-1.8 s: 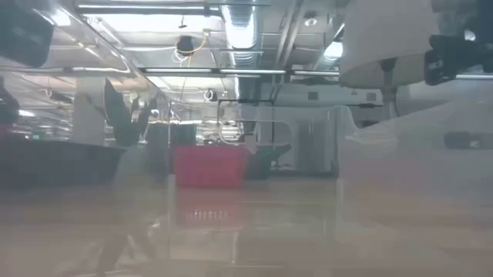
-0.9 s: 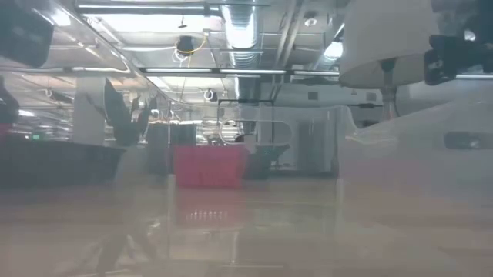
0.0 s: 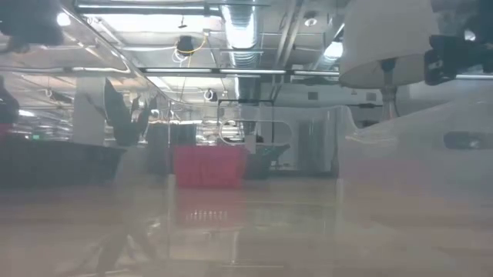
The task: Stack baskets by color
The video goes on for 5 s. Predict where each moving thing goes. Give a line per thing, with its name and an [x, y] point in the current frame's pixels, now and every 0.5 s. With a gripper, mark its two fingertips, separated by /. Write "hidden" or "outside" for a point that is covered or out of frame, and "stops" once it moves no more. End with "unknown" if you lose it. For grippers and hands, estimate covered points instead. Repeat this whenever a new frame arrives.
black plastic basket: [55, 163] [55, 163] [55, 163] [55, 163] [55, 163] [55, 163] [55, 163] [55, 163] [55, 163] [59, 163] [85, 164]
robot's left gripper: outside outside [35, 18]/outside [95, 38]/[89, 6] outside outside [114, 2]/outside [48, 65]/[68, 58] [31, 105]/[63, 101] [6, 139]/[38, 147] [56, 160]/[90, 158]
robot's right gripper: [469, 28]/[431, 46] [469, 28]/[431, 46] [469, 28]/[431, 46] outside/[419, 21] outside outside outside outside/[376, 3] [369, 5]/[372, 31] stops

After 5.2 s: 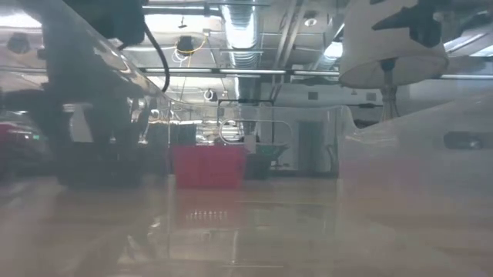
black plastic basket: [100, 165] [120, 165] [126, 165] [126, 165] [132, 165] stops
red plastic basket: [210, 166] [210, 166] [222, 166] stops
red plastic basket: [0, 150] [0, 150] [0, 150] [0, 150] [0, 150] [0, 150] [0, 150] [0, 150] [0, 150] [20, 115] [45, 71]
robot's left gripper: [70, 158]/[102, 158] [111, 156]/[138, 154] [76, 92]/[110, 69] [59, 111]/[110, 85] [92, 150]/[135, 137] [106, 132]/[146, 119] outside outside outside outside outside
robot's right gripper: [370, 3]/[373, 29] [371, 4]/[373, 30] [372, 8]/[375, 33] [373, 10]/[375, 35] [373, 12]/[376, 36] [375, 16]/[378, 39] [376, 18]/[379, 41] [376, 18]/[379, 41] [373, 16]/[376, 40] [370, 20]/[374, 42] [370, 21]/[375, 43]

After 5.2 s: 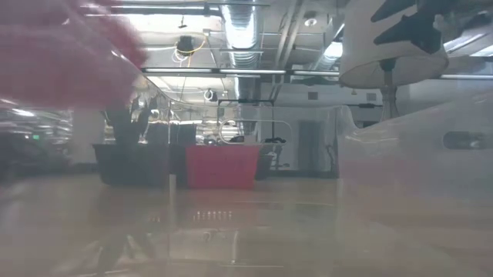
red plastic basket: [55, 54] [162, 52] [203, 91] [223, 113] [228, 121] [225, 122] [224, 120] [222, 120] [222, 120] [222, 120] [224, 124]
robot's left gripper: [1, 59]/[1, 59] [156, 67]/[156, 67] [192, 92]/[192, 92] [203, 118]/[203, 118] [214, 117]/[214, 117] [205, 120]/[205, 120] [203, 120]/[203, 120] [202, 120]/[202, 120] [207, 119]/[207, 119] [203, 120]/[203, 120] [202, 120]/[204, 119]

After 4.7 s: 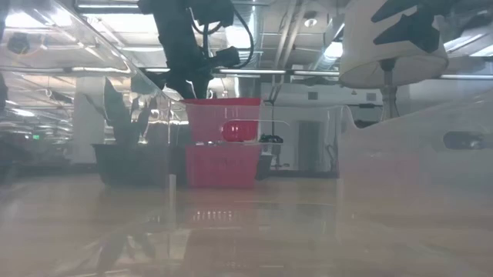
red plastic basket: [222, 121] [226, 127] [225, 161] stops
red plastic basket: [379, 172] [379, 172] [379, 172] [379, 172] [379, 172] [379, 172] [369, 167] [344, 143] [314, 104] [296, 79] [290, 74]
robot's left gripper: [203, 120]/[203, 120] [203, 120]/[208, 118] [201, 120]/[210, 118] [231, 83]/[239, 78] [230, 59]/[238, 53] [222, 54]/[230, 49] [217, 58]/[224, 53] [222, 57]/[237, 47] [238, 68]/[253, 58] [251, 65]/[266, 54] [254, 63]/[268, 51]
robot's right gripper: [371, 21]/[374, 43] [371, 21]/[374, 42] [370, 22]/[374, 43] [400, 113]/[421, 117] [398, 144]/[418, 144] [404, 159]/[415, 159] [394, 155]/[395, 155] [357, 120]/[357, 120] [325, 79]/[325, 79] [315, 65]/[315, 65] [310, 61]/[311, 61]

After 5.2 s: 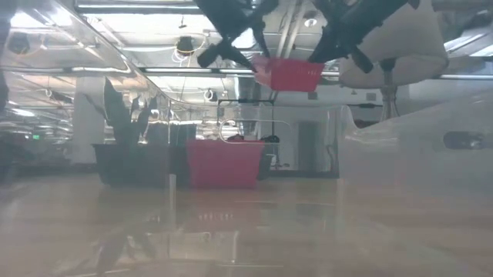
red plastic basket: [289, 74] [287, 76] [264, 74] [237, 83] [227, 102] [224, 120] [225, 128] [226, 135] [227, 143] [226, 156] [226, 156]
robot's left gripper: [260, 73]/[272, 63] [261, 75]/[263, 74] [251, 81]/[251, 81] [213, 79]/[213, 79] [204, 113]/[204, 113] [198, 124]/[198, 124] [200, 124]/[200, 124] [200, 124]/[200, 124] [196, 125]/[205, 122] [196, 92]/[207, 86] [170, 75]/[180, 70]
robot's right gripper: [307, 63]/[308, 63] [308, 67]/[308, 68] [308, 46]/[317, 59] [331, 14]/[340, 32] [331, 16]/[340, 34] [331, 17]/[340, 35] [331, 17]/[340, 35] [331, 17]/[340, 34] [331, 17]/[340, 34] [332, 21]/[341, 38] [304, 66]/[317, 79]

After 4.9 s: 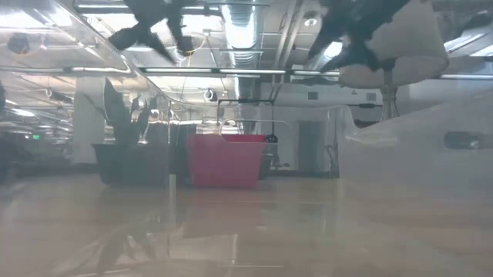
black plastic basket: [176, 162] [176, 162] [176, 162] [176, 162] [182, 146] [195, 105] [176, 90] [156, 127] [160, 127] stops
robot's left gripper: [177, 66]/[186, 61] [158, 120]/[173, 120] [154, 155]/[167, 158] [157, 161]/[161, 162] [162, 147]/[162, 147] [176, 100]/[176, 100] [146, 86]/[146, 86] [119, 118]/[119, 118] [128, 120]/[128, 120] stops

